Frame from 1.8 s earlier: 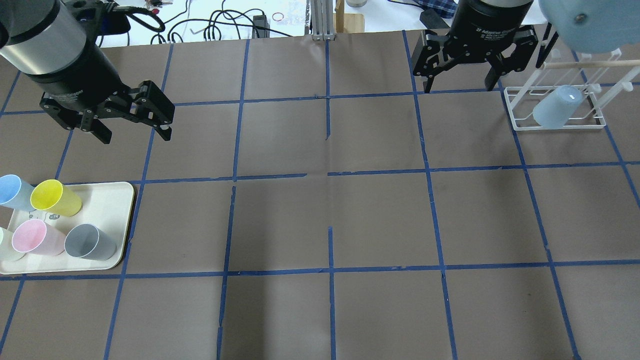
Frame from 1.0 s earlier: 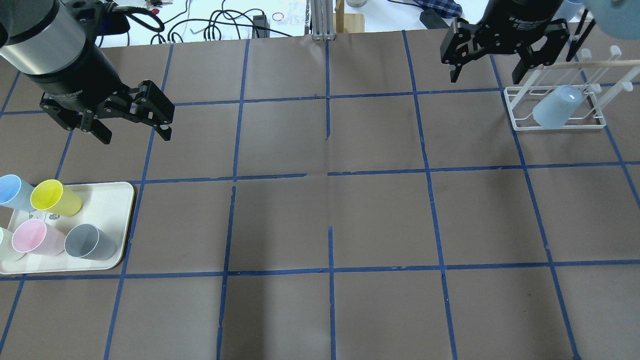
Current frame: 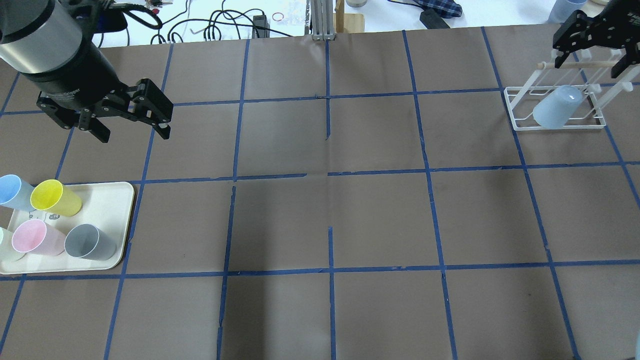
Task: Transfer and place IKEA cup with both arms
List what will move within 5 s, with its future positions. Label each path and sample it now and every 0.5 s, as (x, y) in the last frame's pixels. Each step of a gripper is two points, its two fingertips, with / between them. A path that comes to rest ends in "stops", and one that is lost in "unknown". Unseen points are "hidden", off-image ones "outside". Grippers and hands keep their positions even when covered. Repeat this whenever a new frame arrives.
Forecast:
light blue cup: (557, 106) (557, 106) (557, 106) (557, 106) (557, 106) (557, 106) (556, 106) (566, 96) (576, 89) (576, 89) (530, 94)
robot's left gripper: (111, 138)/(166, 134) (112, 136)/(166, 133) (114, 135)/(168, 131) (116, 137)/(170, 133) (115, 132)/(169, 128) (118, 137)/(172, 133) (123, 140)/(176, 136) (146, 136)/(195, 129) (181, 133)/(225, 119) (229, 134)/(264, 112) (266, 138)/(286, 110)
robot's right gripper: (560, 63)/(612, 73) (562, 77)/(609, 80) (557, 91)/(600, 89) (552, 93)/(594, 91) (544, 94)/(583, 92) (543, 95)/(581, 94) (545, 96)/(575, 95) (548, 90)/(575, 89) (567, 73)/(598, 71) (569, 75)/(602, 76) (538, 81)/(568, 95)

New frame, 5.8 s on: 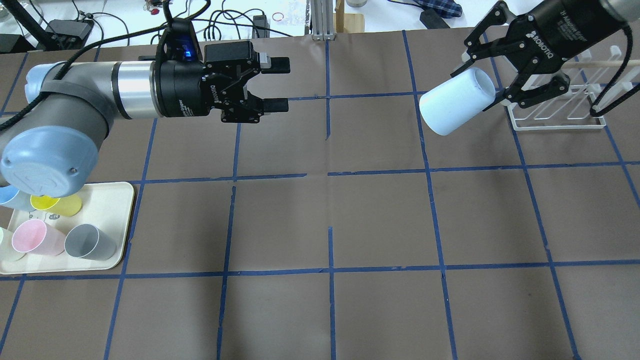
light blue cup: (457, 101) (428, 93) (400, 85) (371, 77) (354, 76) (335, 86) (338, 80) (319, 83) (279, 78) (234, 71) (179, 93)
robot's left gripper: (289, 103)/(291, 67) (295, 99)/(293, 60) (313, 87)/(304, 45) (323, 80)/(310, 32) (340, 79)/(325, 28) (351, 78)/(340, 35) (354, 57)/(353, 56) (339, 60)/(339, 58) (295, 53)/(295, 51) (255, 48)/(256, 46) (203, 86)/(204, 85)
robot's right gripper: (455, 76)/(480, 105) (439, 67)/(458, 103) (393, 56)/(406, 98) (378, 57)/(388, 98) (360, 57)/(370, 98) (343, 65)/(354, 106) (346, 50)/(363, 109) (366, 48)/(388, 103) (404, 76)/(439, 115) (427, 113)/(479, 127) (442, 114)/(495, 113)

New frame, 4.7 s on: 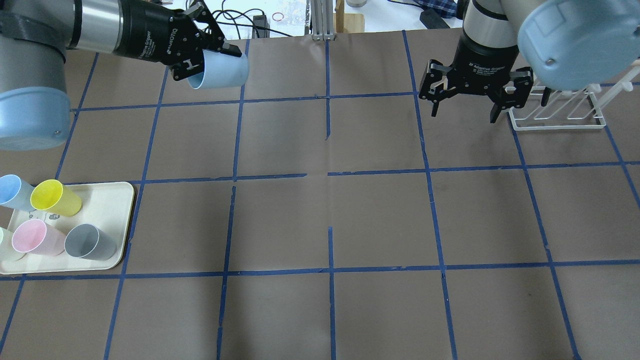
light blue cup: (218, 69) (154, 109) (96, 142) (70, 165) (69, 178) (79, 187) (90, 194) (98, 198) stops
robot's left gripper: (238, 55)/(239, 54) (180, 103)/(182, 103) (120, 142)/(122, 142) (94, 167)/(95, 167) (89, 181)/(90, 181) (100, 190)/(101, 190) (107, 196)/(108, 196) (100, 198)/(117, 197) (76, 176)/(111, 173) (82, 126)/(126, 120) (130, 126)/(179, 126)
robot's right gripper: (436, 113)/(489, 119) (442, 114)/(495, 110) (443, 111)/(496, 103) (444, 109)/(497, 99) stops

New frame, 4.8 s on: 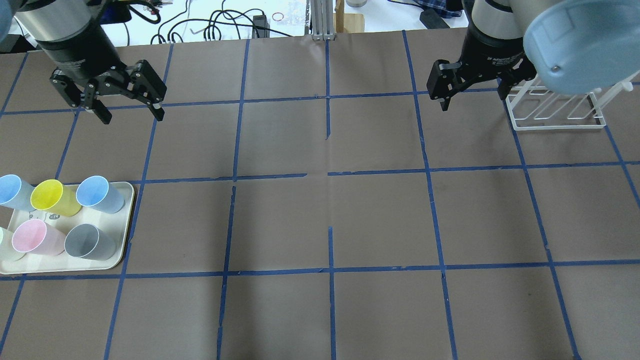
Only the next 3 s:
robot's left gripper: (111, 121)/(159, 118) (147, 147)/(197, 149) (146, 162)/(196, 165) stops
robot's right gripper: (445, 106)/(498, 96) (446, 106)/(499, 96) (446, 105)/(499, 96) (446, 105)/(499, 96) (445, 106)/(498, 96) (443, 105)/(496, 96) (429, 100)/(481, 96)

